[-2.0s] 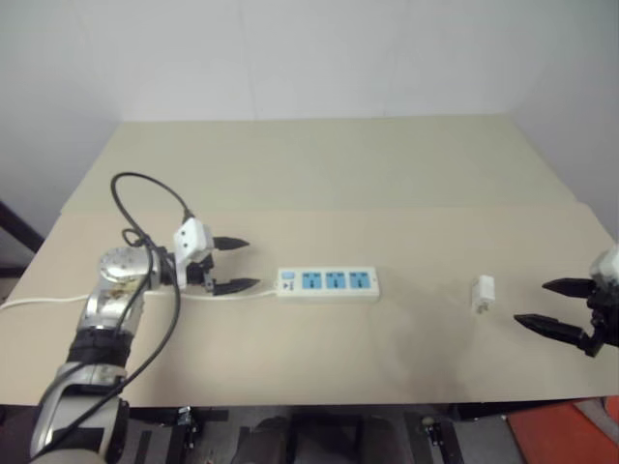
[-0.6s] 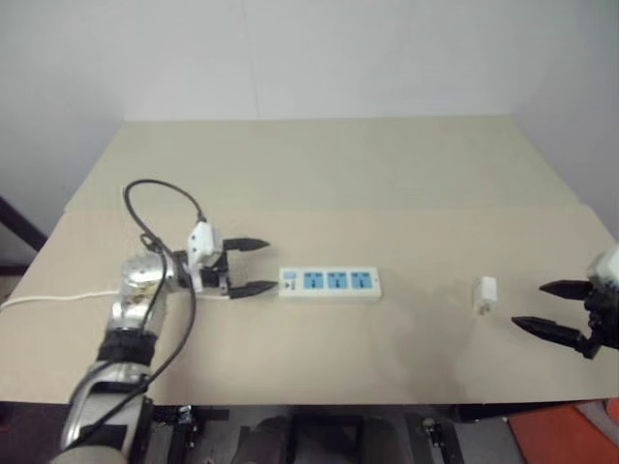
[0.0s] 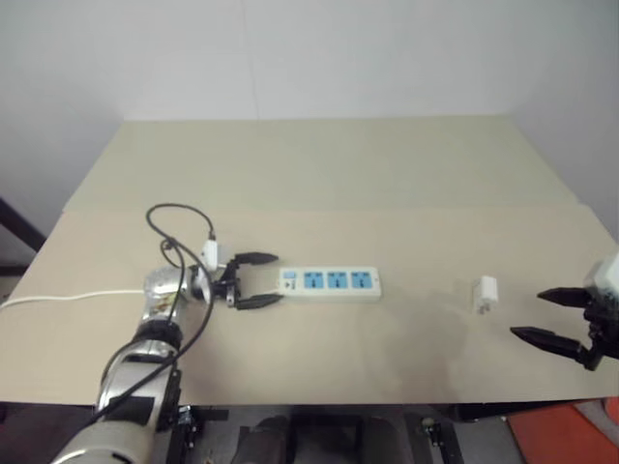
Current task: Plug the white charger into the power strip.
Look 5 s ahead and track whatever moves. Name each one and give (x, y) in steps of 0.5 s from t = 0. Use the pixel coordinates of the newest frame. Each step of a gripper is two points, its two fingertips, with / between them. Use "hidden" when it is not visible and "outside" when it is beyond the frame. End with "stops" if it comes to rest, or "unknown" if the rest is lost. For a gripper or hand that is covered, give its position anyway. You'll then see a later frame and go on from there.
left gripper: (280, 258)/(284, 296) (294, 259)/(297, 297) (299, 263)/(302, 298) (302, 266)/(305, 299) (305, 268)/(308, 300) (309, 269)/(310, 301) (309, 268)/(310, 301) (309, 268)/(310, 301) (309, 268)/(310, 301) (306, 269)/(307, 302) (303, 269)/(304, 303)
right gripper: (536, 295)/(510, 330) (562, 304)/(531, 339) (570, 311)/(538, 348) (574, 313)/(541, 351) (572, 303)/(539, 340) (518, 231)/(515, 233) (497, 250)/(492, 255) (506, 270)/(475, 268) (505, 281)/(466, 276) (500, 287)/(464, 283) (490, 286)/(464, 285)

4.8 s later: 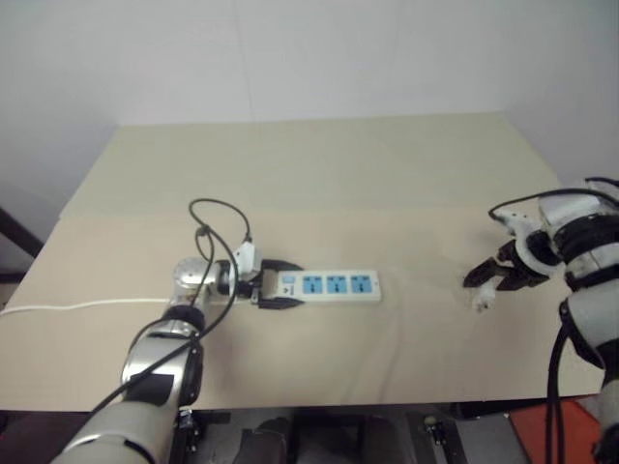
white charger: (485, 294) (485, 289) (459, 269) (425, 249) (359, 227) (339, 227) (318, 248) (308, 261) (306, 269) stops
right gripper: (495, 289)/(462, 286) (483, 281)/(467, 284) (451, 261)/(441, 265) (413, 241)/(406, 246) (354, 210)/(345, 225) (333, 210)/(325, 227) (312, 232)/(305, 249) (303, 246)/(296, 263) (301, 254)/(295, 271) stops

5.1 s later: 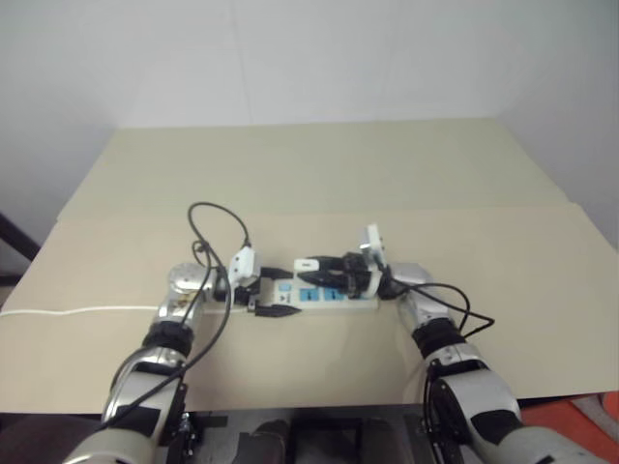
left gripper: (299, 277)/(303, 310) (299, 277)/(302, 310) (298, 277)/(301, 310) (299, 276)/(302, 310) (299, 276)/(302, 310) (299, 277)/(302, 310) (299, 277)/(302, 310) (297, 277)/(301, 310) (296, 278)/(300, 312) (295, 276)/(300, 313) (266, 270)/(271, 309)
right gripper: (302, 260)/(297, 276) (307, 255)/(302, 271) (304, 257)/(299, 272) (304, 259)/(299, 275) (304, 262)/(299, 279) (302, 264)/(297, 281) (302, 265)/(297, 282) (309, 260)/(304, 285) (321, 253)/(316, 288) (335, 263)/(332, 298) (385, 261)/(380, 298)

